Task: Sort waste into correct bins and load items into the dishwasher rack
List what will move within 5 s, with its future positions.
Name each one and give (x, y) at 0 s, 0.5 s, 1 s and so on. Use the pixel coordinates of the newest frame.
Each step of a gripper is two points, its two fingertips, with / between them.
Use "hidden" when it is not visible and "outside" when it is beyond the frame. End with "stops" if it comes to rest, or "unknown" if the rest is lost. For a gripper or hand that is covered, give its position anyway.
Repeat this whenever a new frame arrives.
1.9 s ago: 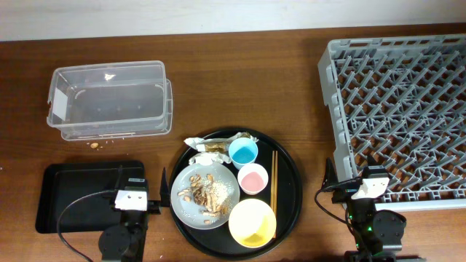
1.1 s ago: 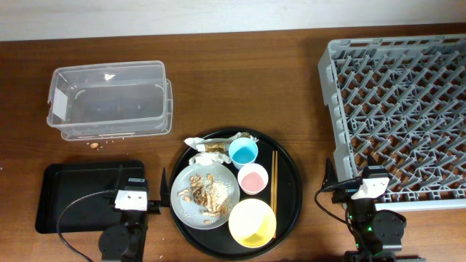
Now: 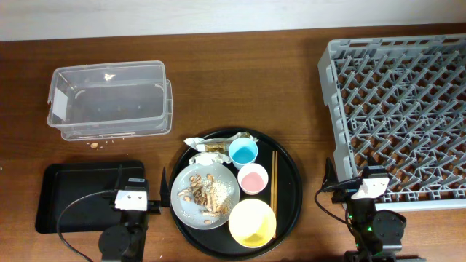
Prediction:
robot's left gripper: (123, 166)/(163, 168) (123, 166)/(163, 168) (181, 172)/(210, 208) (186, 173)/(211, 209) (194, 147)/(214, 176) (184, 154)/(215, 168) (181, 131)/(213, 145) (186, 126)/(210, 139) (193, 130)/(214, 144) (193, 138)/(214, 153) (206, 140)/(218, 150)

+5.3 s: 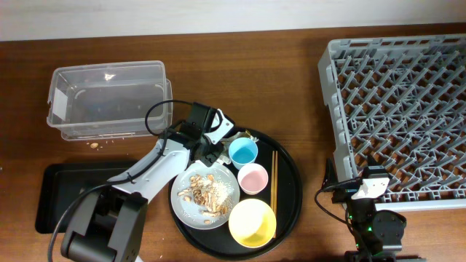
gold foil wrapper: (226, 143) (227, 134) (217, 107) (149, 84) (107, 96) (115, 112) stops
robot's left gripper: (208, 142)/(217, 149) (212, 145)/(212, 145) (210, 123)/(210, 123) (128, 101)/(128, 101) (109, 107)/(115, 88) (179, 101)/(197, 97) (197, 147)/(225, 156) (188, 153)/(211, 164) (194, 147)/(216, 162) (199, 146)/(215, 158) (204, 152)/(211, 157)

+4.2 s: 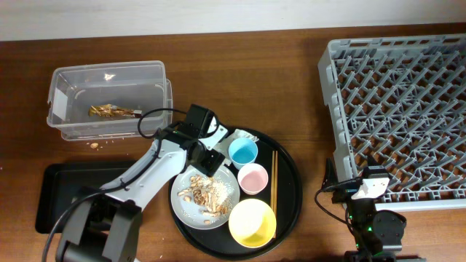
small crumpled white tissue: (210, 159) hidden hidden hidden hidden (119, 82) hidden (127, 105) stops
robot's left gripper: (195, 149)/(217, 164) (200, 150)/(214, 160) (206, 146)/(213, 150) (205, 133)/(205, 133) (158, 82)/(158, 82) (112, 94)/(134, 84) (178, 111)/(189, 110) (197, 136)/(206, 134) (194, 146)/(210, 137) (193, 148)/(208, 138) (199, 146)/(210, 138)

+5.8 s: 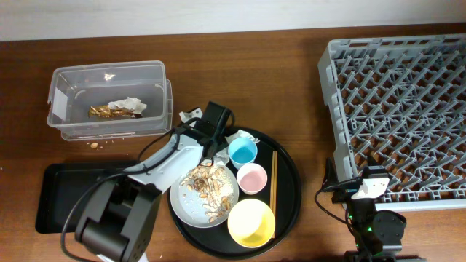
large white napkin: (221, 146) (219, 142) hidden hidden hidden hidden (110, 97) stops
robot's left gripper: (205, 146)/(213, 141) (207, 147)/(207, 147) (173, 109)/(173, 109) (94, 91)/(94, 91) (99, 85)/(102, 80) (103, 84)/(110, 73) (125, 149)/(157, 124) (157, 164)/(191, 146) (92, 172)/(112, 138) stops
robot's right gripper: (329, 158)/(367, 156) (329, 158)/(367, 156) (329, 158)/(367, 156) (329, 158)/(367, 156) (329, 158)/(367, 156) (329, 158)/(367, 156) (329, 158)/(367, 156) (329, 158)/(367, 156) (329, 158)/(367, 156) (294, 188)/(308, 169) (313, 183)/(317, 165)

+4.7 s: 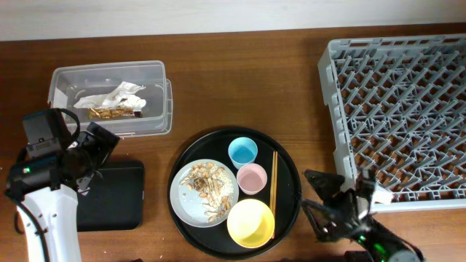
blue cup: (243, 152) (243, 152) (243, 152) (243, 152) (243, 152) (243, 152) (250, 146) (285, 116) (320, 85) (361, 67) (411, 66)
robot's right gripper: (304, 198)/(307, 172) (308, 161)/(327, 154) (247, 158)/(283, 142) (208, 159)/(243, 141) (209, 165)/(230, 154) (217, 158)/(235, 150) (225, 163)/(239, 156) (231, 160)/(234, 159) (232, 131)/(232, 130) (410, 54)/(410, 54) (458, 59)/(458, 59)

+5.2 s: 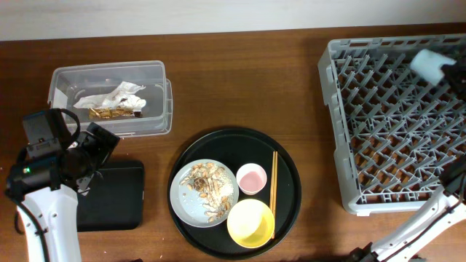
blue cup: (431, 66) (417, 64) (415, 67) (426, 77) (427, 88) (429, 92) stops
robot's right gripper: (443, 66)/(443, 66) (429, 67)/(429, 67) (428, 68)/(428, 68) (433, 80)/(433, 81) outside outside (364, 87)/(374, 90) (246, 161)/(264, 154) (231, 185)/(246, 179) (233, 183)/(242, 180) (233, 164)/(234, 164)

